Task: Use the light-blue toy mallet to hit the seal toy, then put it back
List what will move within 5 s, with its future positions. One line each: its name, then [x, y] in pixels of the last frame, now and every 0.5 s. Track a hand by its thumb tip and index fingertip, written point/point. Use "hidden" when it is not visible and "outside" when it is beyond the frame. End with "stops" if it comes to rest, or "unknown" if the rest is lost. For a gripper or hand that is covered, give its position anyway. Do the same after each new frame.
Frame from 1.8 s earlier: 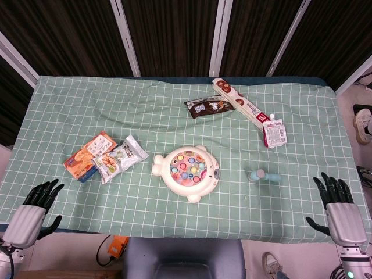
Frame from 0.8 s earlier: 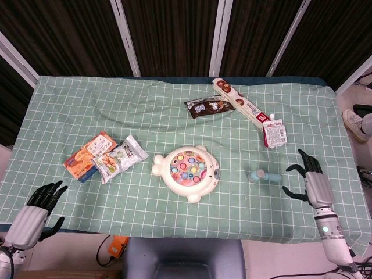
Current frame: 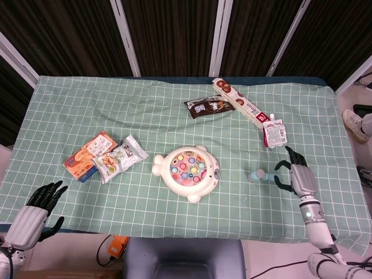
light-blue toy mallet: [264, 176] [264, 176] [264, 176] [264, 176] [264, 176] [264, 176] [264, 176] [264, 176] [264, 175] [264, 172] [262, 165]
right robot hand: [275, 176]/[275, 169] [271, 177]/[271, 169] [267, 178]/[267, 170] [265, 179]/[265, 170] [263, 179]/[263, 170] [263, 179]/[263, 170] [261, 179]/[262, 170] [260, 178]/[262, 170] [261, 177]/[264, 170] [260, 174]/[265, 169] [258, 165]/[263, 161]

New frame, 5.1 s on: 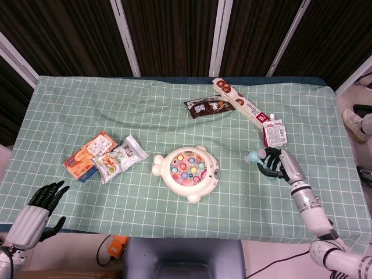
light-blue toy mallet: [262, 163] [235, 164] [210, 169] [193, 173] [191, 173] [193, 171] [196, 168] [200, 168] [205, 163] [207, 163] [209, 162]
left robot hand: [64, 217]/[69, 187] [63, 217]/[67, 187] [59, 218]/[63, 187] [57, 218]/[60, 187] stops
right robot hand: [258, 163]/[262, 159] [233, 166]/[237, 161] [209, 172]/[211, 165] [193, 175]/[194, 168] [190, 176]/[191, 169] [192, 174]/[193, 166] [196, 171]/[197, 164] [199, 171]/[200, 164] [204, 167]/[206, 159] [207, 166]/[208, 159] [208, 165]/[209, 158]

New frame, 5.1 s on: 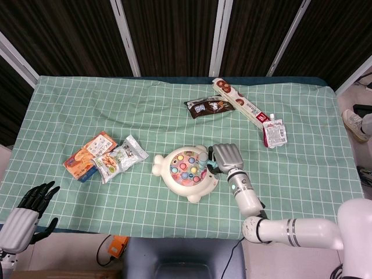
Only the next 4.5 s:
light-blue toy mallet: [209, 162] [237, 170] [268, 181] [261, 181] [262, 181] [265, 181] stops
left robot hand: [56, 219]/[59, 187] [59, 217]/[62, 186] [61, 215]/[65, 184] [62, 214]/[66, 184] [61, 215]/[65, 184] [61, 215]/[65, 184] [61, 216]/[65, 185] [62, 216]/[65, 185] [61, 216]/[65, 185] [59, 215]/[61, 184]
right robot hand: [209, 165]/[210, 158] [234, 172]/[236, 164] [266, 184]/[270, 178] [259, 184]/[262, 177] [259, 184]/[262, 177] [262, 184]/[264, 177] [264, 184]/[264, 175] [267, 186]/[264, 171] [279, 191]/[276, 169] [299, 202]/[303, 164]

